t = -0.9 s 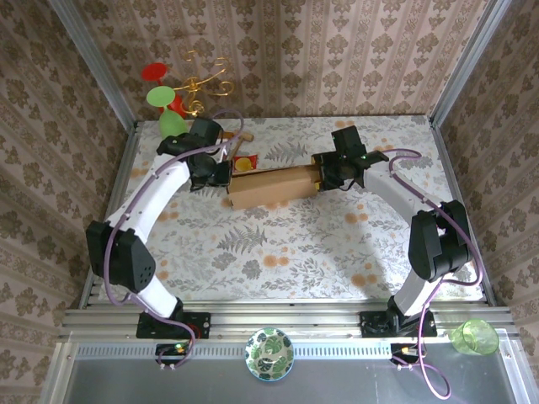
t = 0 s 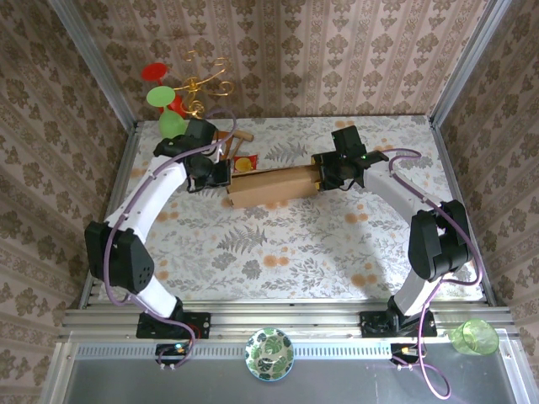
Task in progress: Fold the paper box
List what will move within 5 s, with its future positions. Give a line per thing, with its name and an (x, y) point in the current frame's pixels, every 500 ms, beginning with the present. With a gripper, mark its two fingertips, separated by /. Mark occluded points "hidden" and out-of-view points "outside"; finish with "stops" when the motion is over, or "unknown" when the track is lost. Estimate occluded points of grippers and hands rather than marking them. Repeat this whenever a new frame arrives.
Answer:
brown cardboard box: (274, 186) (275, 184) (275, 181) (275, 178) (275, 177) (275, 176) (275, 176) (276, 175) (282, 182) (287, 198) (289, 204)
robot's left gripper: (227, 183)/(228, 183) (228, 180)/(228, 180) (227, 176)/(228, 176) (228, 171)/(228, 171) (229, 170)/(230, 169) (225, 175)/(237, 170) (222, 174)/(231, 169) (231, 174)/(232, 173) (224, 171)/(230, 167) (239, 182)/(243, 179) (248, 223)/(256, 218)
robot's right gripper: (313, 165)/(316, 182) (314, 164)/(316, 181) (315, 159)/(319, 183) (317, 148)/(321, 174) (308, 155)/(312, 173) (307, 159)/(311, 175) (307, 159)/(311, 174) (308, 160)/(311, 173) (314, 167)/(317, 178) (344, 212)/(349, 223) (295, 218)/(304, 230)

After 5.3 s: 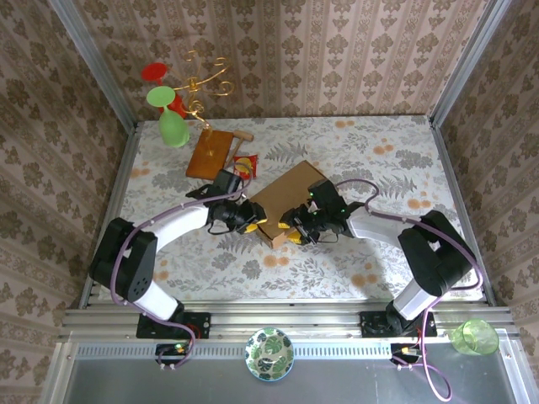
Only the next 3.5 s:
robot's left gripper: (257, 225)/(265, 220) (263, 226)/(268, 222) (268, 222)/(273, 218) (207, 176)/(230, 161) (142, 223)/(174, 215) (152, 206)/(181, 200) (158, 197)/(187, 194) (158, 195)/(187, 192)
robot's right gripper: (280, 225)/(288, 236) (282, 231)/(286, 236) (296, 219)/(304, 228) (360, 168)/(385, 186) (370, 205)/(401, 209) (363, 189)/(393, 190) stops

